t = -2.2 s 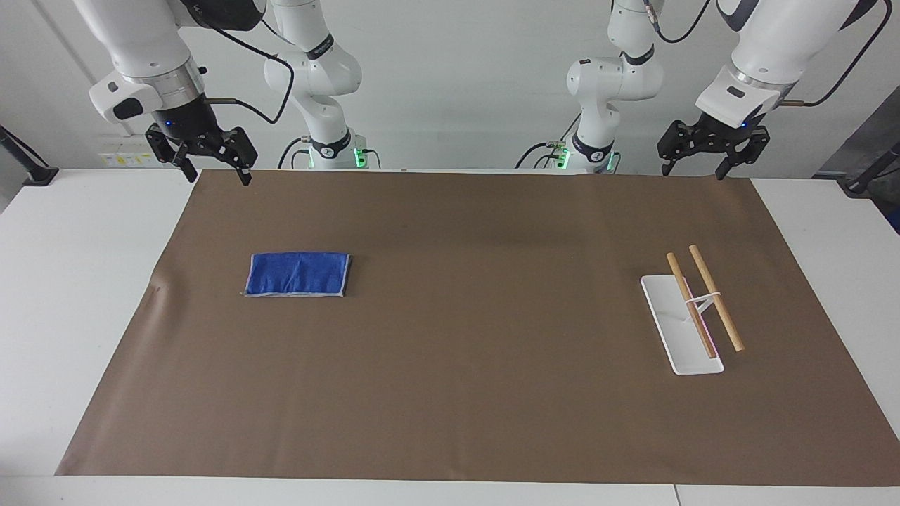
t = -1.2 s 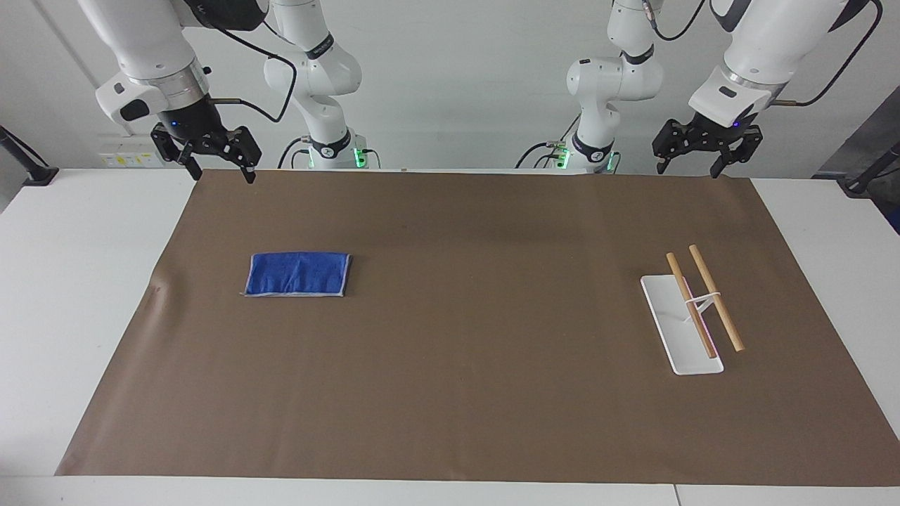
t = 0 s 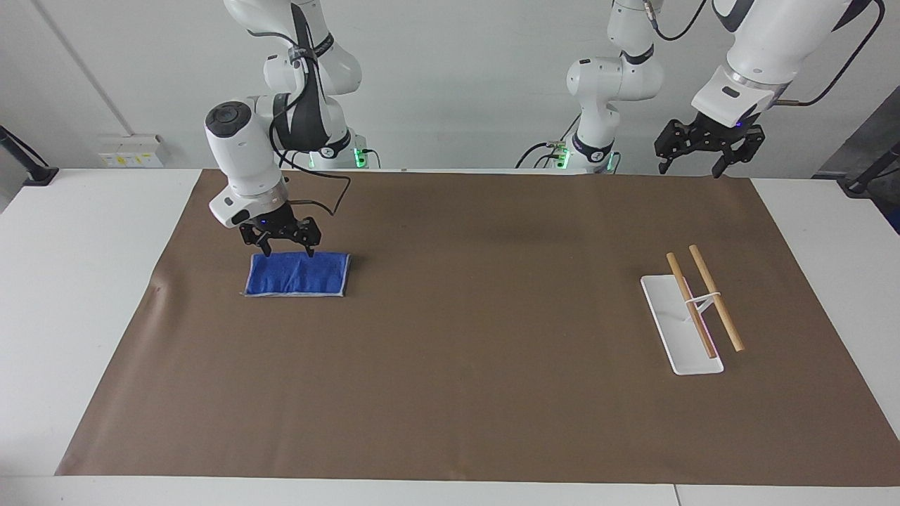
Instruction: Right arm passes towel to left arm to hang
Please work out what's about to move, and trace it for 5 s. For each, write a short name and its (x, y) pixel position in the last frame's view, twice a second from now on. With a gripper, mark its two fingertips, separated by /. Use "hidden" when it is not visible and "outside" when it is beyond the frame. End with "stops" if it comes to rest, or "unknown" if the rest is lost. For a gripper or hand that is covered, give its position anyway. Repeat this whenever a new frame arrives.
blue towel: (297, 274) (297, 274) (297, 274) (297, 274) (299, 277) (318, 287) (351, 293) (394, 283) (429, 269) (446, 256) (467, 240)
left gripper: (267, 254)/(311, 254) (273, 269)/(314, 269) (276, 274)/(314, 274) (279, 274)/(311, 274) (290, 273)/(305, 273) (309, 276)/(316, 276) (340, 283)/(347, 282) (382, 274)/(388, 272) (416, 261)/(421, 257) (430, 249)/(436, 244) (450, 234)/(455, 228)
right gripper: (662, 173)/(716, 177) (662, 173)/(716, 177) (662, 173)/(716, 177) (662, 173)/(716, 177) (662, 173)/(716, 177) (662, 173)/(716, 177) (661, 173)/(714, 176) (642, 174)/(692, 178) (616, 176)/(661, 183) (578, 190)/(607, 197) (525, 210)/(529, 219)

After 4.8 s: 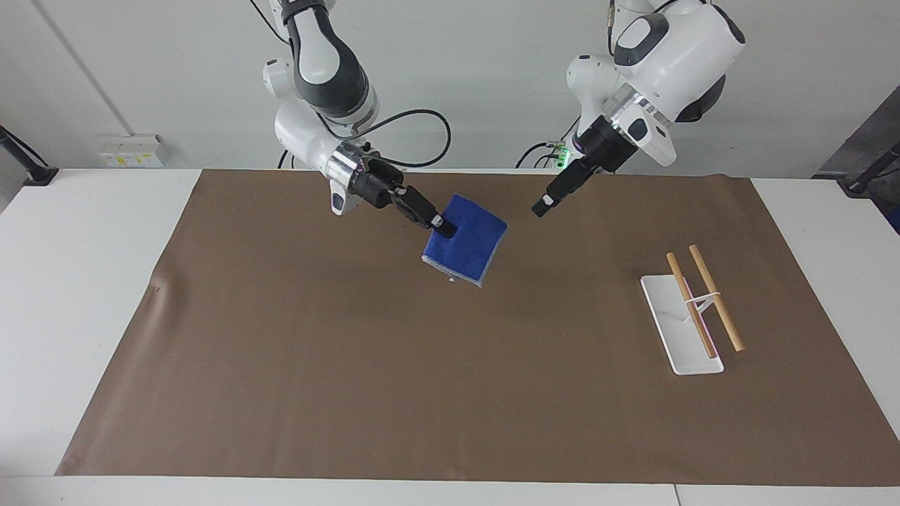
blue towel: (465, 240) (468, 238) (470, 238) (471, 238) (472, 238) (501, 262) (544, 280) (592, 281) (627, 287) (674, 294) (703, 294)
left gripper: (449, 235)/(453, 229) (454, 233)/(458, 227) (456, 232)/(460, 226) (456, 232)/(460, 226) (453, 234)/(459, 227) (412, 258)/(428, 243) (376, 276)/(399, 263) (347, 288)/(384, 275) (297, 280)/(342, 268) (228, 247)/(281, 241) (189, 201)/(242, 203)
right gripper: (536, 209)/(540, 215) (505, 210)/(509, 227) (488, 215)/(491, 238) (485, 233)/(485, 242) (486, 235)/(486, 242) (507, 249)/(507, 256) (551, 266)/(551, 271) (599, 268)/(600, 274) (636, 275)/(639, 281) (687, 283)/(690, 289) (721, 284)/(724, 289)

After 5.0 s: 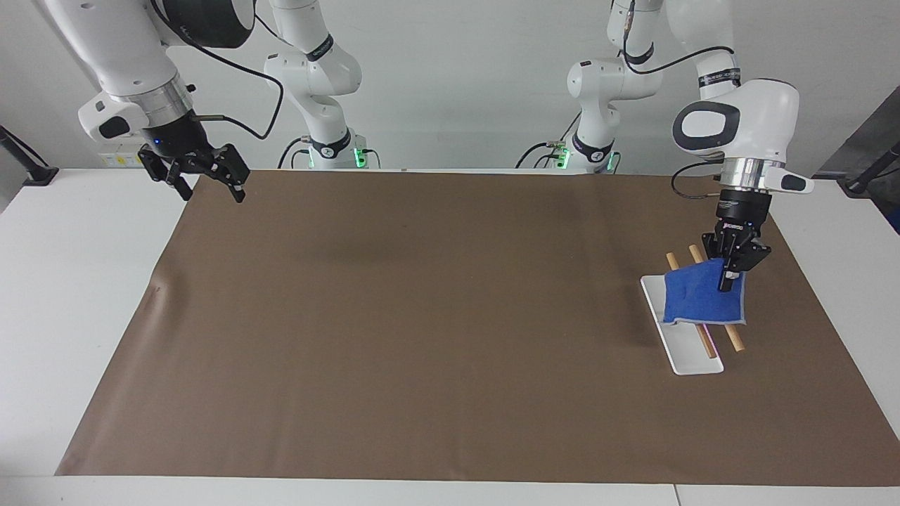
left gripper: (187, 198)/(239, 201) (180, 193)/(232, 198) (172, 186)/(224, 191) (175, 186)/(227, 191) (177, 184)/(230, 190) (186, 179)/(238, 184) stops
right gripper: (723, 284)/(726, 290) (755, 284)/(758, 290) (767, 288)/(772, 294) (759, 278)/(801, 291) (772, 275)/(826, 284) (778, 272)/(832, 281) (758, 277)/(804, 287) (719, 280)/(744, 289) (724, 271)/(727, 283) (710, 244)/(749, 243) (684, 188)/(740, 191)

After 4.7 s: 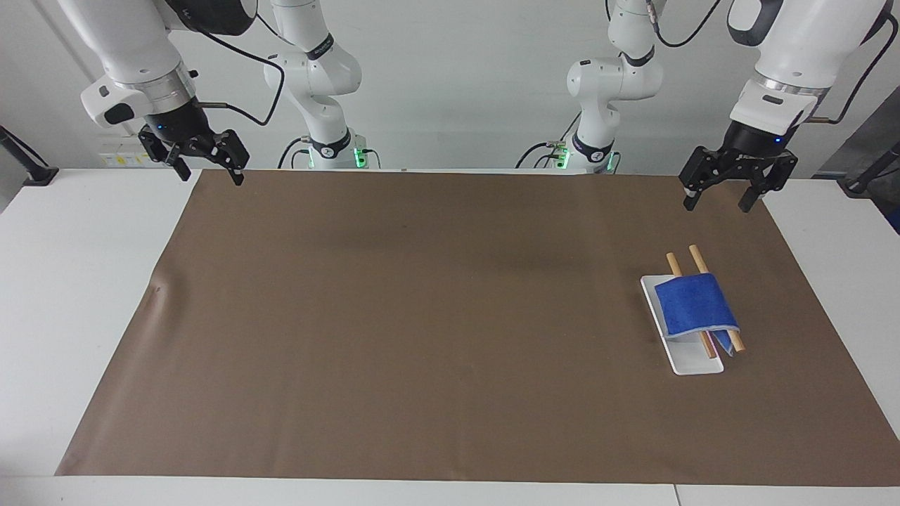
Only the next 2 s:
right gripper: (689, 209)/(745, 211) (679, 167)/(736, 171) stops

